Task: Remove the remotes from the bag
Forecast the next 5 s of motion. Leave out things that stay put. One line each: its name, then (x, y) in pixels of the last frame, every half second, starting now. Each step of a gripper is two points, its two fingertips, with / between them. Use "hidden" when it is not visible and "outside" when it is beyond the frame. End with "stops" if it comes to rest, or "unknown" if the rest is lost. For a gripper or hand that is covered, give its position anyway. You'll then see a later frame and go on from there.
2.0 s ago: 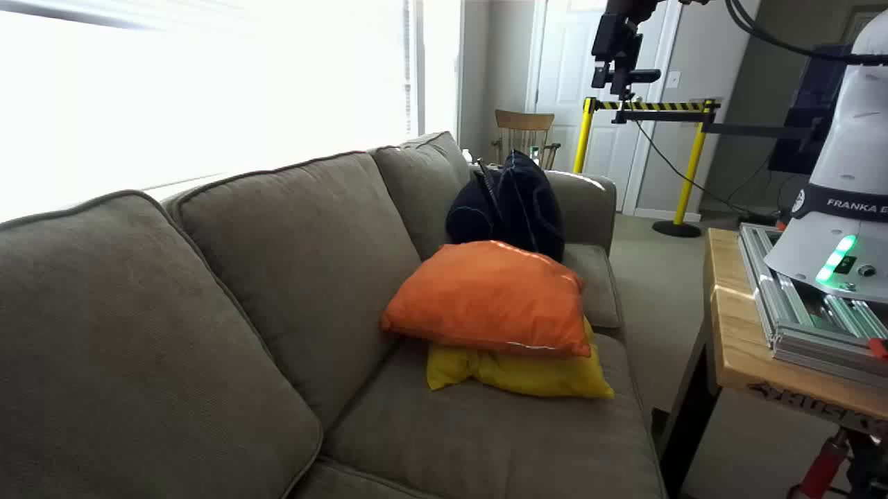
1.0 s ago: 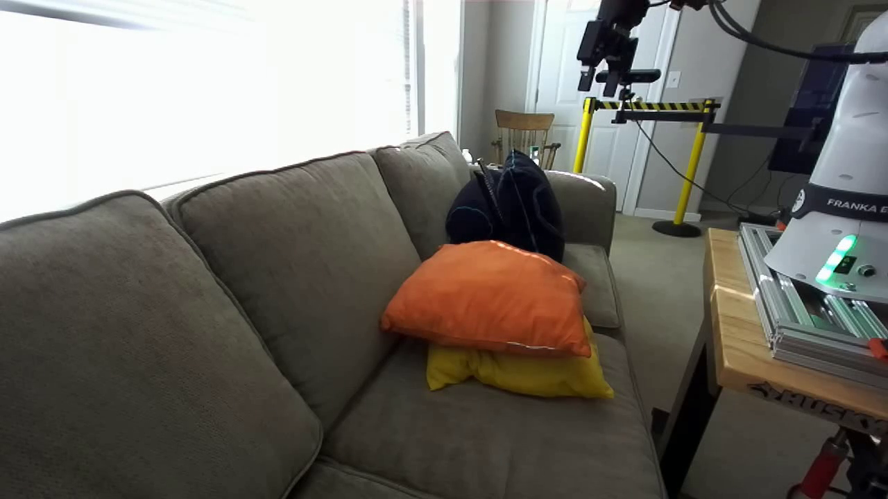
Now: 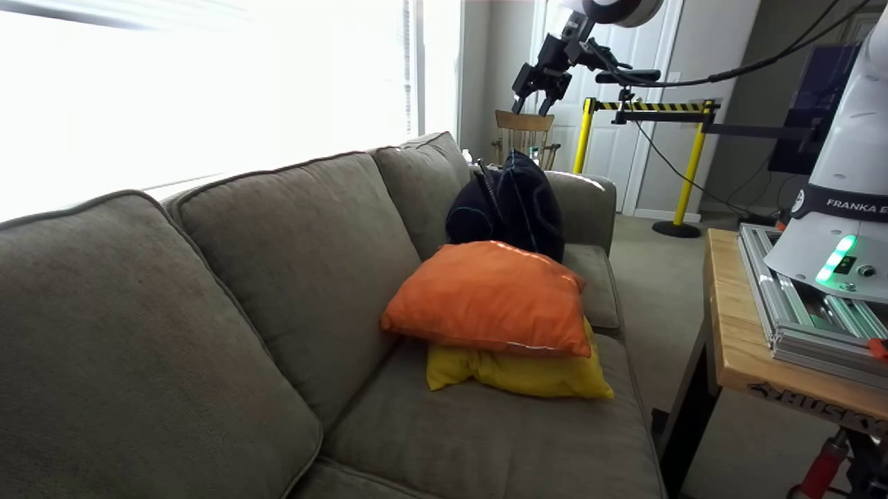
gripper: (540, 115)/(516, 112) (537, 117)/(513, 115) (529, 121)/(509, 122) (517, 127)/(499, 130) (508, 134)/(490, 139) (507, 135)/(489, 140) (502, 146)/(484, 152) (491, 157)/(476, 164) (486, 162)/(473, 170) (486, 168)/(474, 177) (486, 175)/(477, 183)

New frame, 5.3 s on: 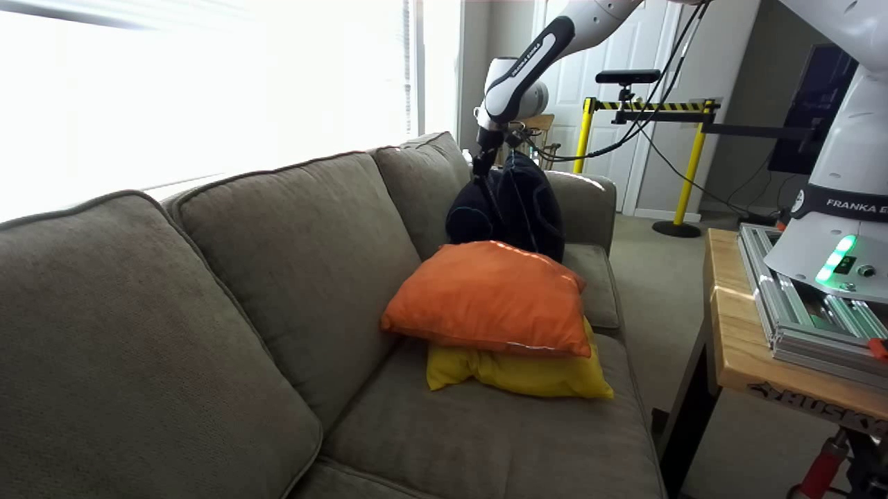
slim black rounded remote: (487, 200) (478, 183) (468, 167) (466, 163) (479, 182) (493, 201) (501, 217) (499, 219) (499, 222) (502, 230) (501, 245)
gripper: (484, 178)/(478, 184) (483, 177)/(477, 183) (471, 150)/(465, 154) (452, 126)/(447, 128) (459, 143)/(462, 146) (474, 178)/(486, 184) (486, 202)/(504, 210) (488, 206)/(508, 215) (489, 210)/(508, 220) (490, 227)/(509, 237) (488, 232)/(512, 246)

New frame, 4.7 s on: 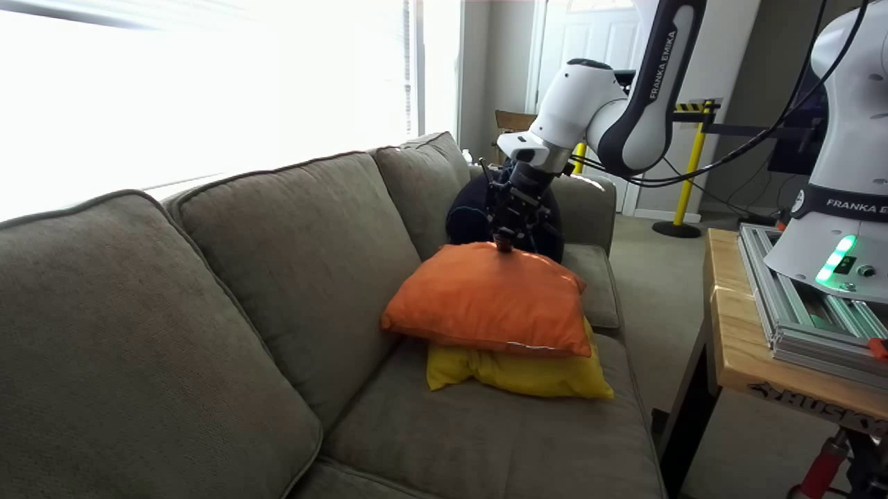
slim black rounded remote: (504, 234) (499, 255) stops
gripper: (490, 232)/(509, 243) (485, 228)/(517, 247) (489, 205)/(520, 224) (484, 144)/(497, 157) (485, 131)/(485, 140) (485, 134)/(481, 142) (490, 129)/(478, 140) (496, 143)/(480, 155) (492, 157)/(476, 168) stops

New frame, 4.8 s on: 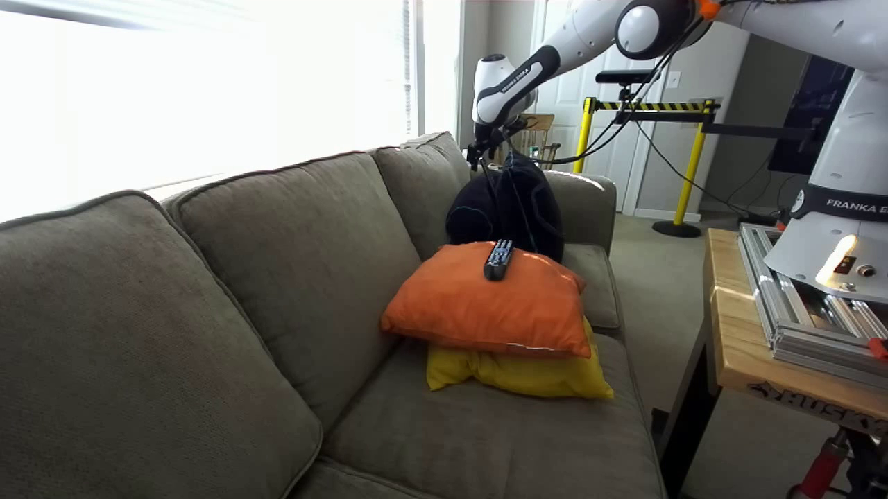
wide black rectangular remote: (491, 191) (492, 191) (493, 190) (492, 189) (487, 177) (463, 156) (443, 146) (436, 157) (451, 171) (466, 185) (475, 196)
gripper: (491, 159)/(475, 170) (488, 166)/(478, 173) (484, 170)/(480, 172) (483, 169)/(480, 171) (478, 159)/(475, 161) (456, 137)/(453, 139) (427, 128)/(425, 130) (421, 144)/(419, 146) (436, 161)/(436, 163) (449, 173)/(449, 176) (457, 184)/(457, 187)

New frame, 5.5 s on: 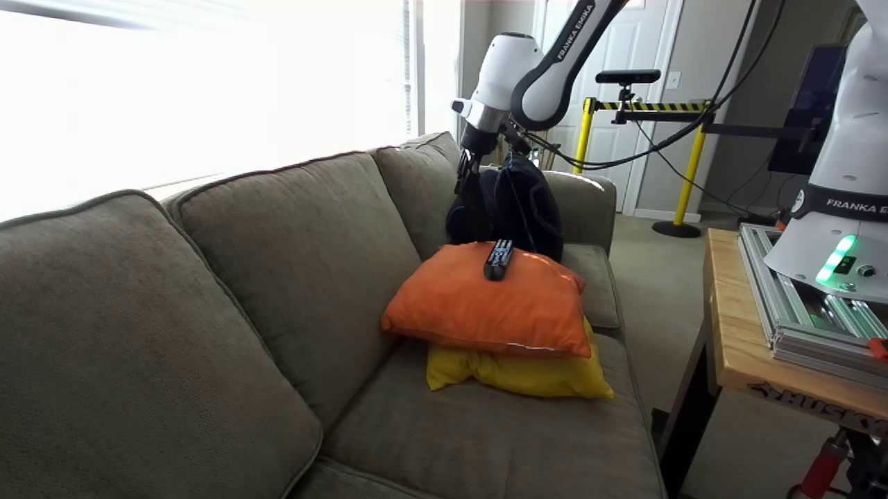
wide black rectangular remote: (477, 207) (478, 210) (479, 213) (479, 217) (479, 219) (479, 219) (478, 231) (478, 248) (477, 256) stops
gripper: (458, 194)/(458, 197) (461, 198)/(462, 201) (462, 200)/(463, 203) (461, 198)/(463, 208) (462, 189)/(466, 210) (463, 189)/(466, 210) (477, 202)/(478, 220) (480, 193)/(475, 204) (505, 171)/(502, 179) (531, 133)/(531, 132) (533, 128)/(531, 125)

